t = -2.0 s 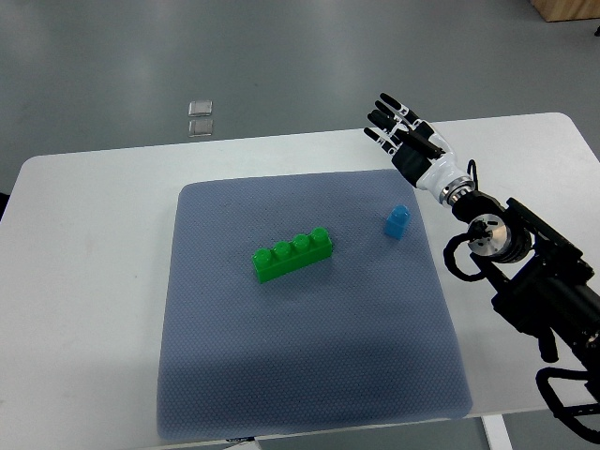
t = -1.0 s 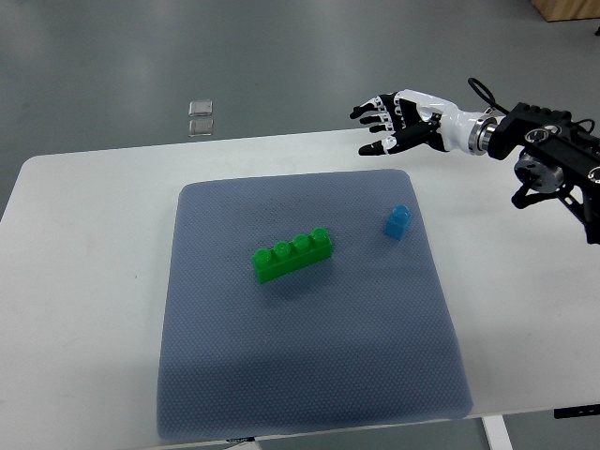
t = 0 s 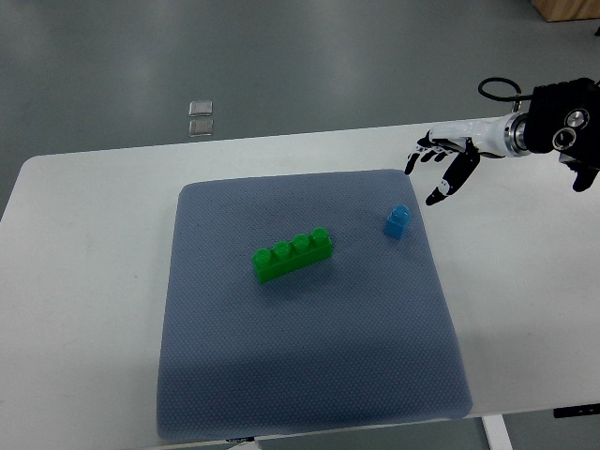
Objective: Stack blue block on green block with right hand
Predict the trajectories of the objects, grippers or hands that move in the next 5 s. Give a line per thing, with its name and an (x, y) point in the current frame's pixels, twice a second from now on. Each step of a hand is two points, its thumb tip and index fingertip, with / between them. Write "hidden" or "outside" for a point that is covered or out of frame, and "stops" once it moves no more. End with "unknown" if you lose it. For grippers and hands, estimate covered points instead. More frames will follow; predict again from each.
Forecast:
right robot hand: (427, 202)/(406, 173) (410, 219)/(393, 189) (399, 230)/(384, 201) (394, 233)/(380, 208) (395, 233)/(381, 213) (397, 229)/(383, 213) (393, 212)/(380, 198) (389, 212)/(375, 198) (392, 220)/(378, 199) (397, 234)/(383, 209) (394, 224)/(384, 211)

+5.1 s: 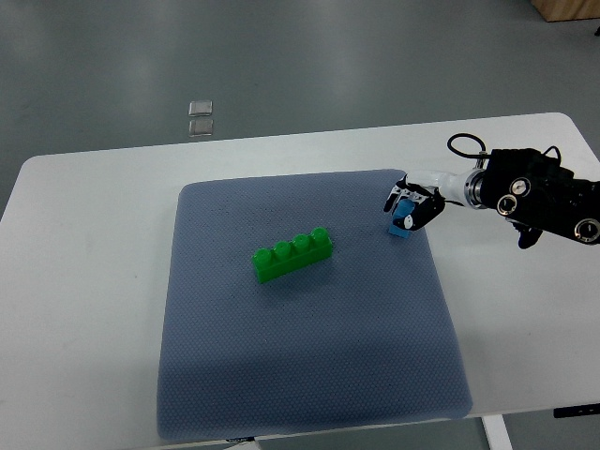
small blue block: (403, 218) (405, 193) (355, 177) (330, 193) (304, 209) (290, 221) (294, 227) (298, 231) (298, 230) (297, 235) (297, 237)
right robot hand: (394, 222)/(384, 211) (396, 197)/(386, 186) (348, 183)/(336, 169) (323, 200)/(309, 186) (298, 218)/(282, 203) (285, 231)/(267, 216) (289, 238)/(272, 223) (292, 241)/(276, 227) (292, 240)/(275, 226) (291, 245)/(275, 231) (291, 248)/(275, 233)

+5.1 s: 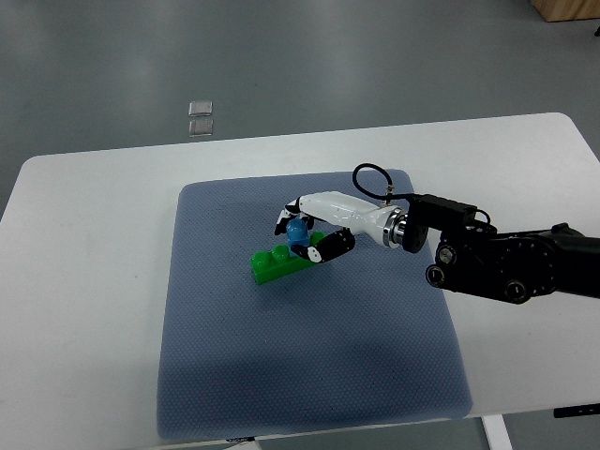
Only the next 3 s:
right robot hand: (292, 248)/(276, 233) (290, 252)/(275, 237) (294, 253)/(279, 237) (297, 246)/(280, 226) (300, 252)/(280, 224) (306, 241)/(286, 210) (310, 234)/(290, 202)

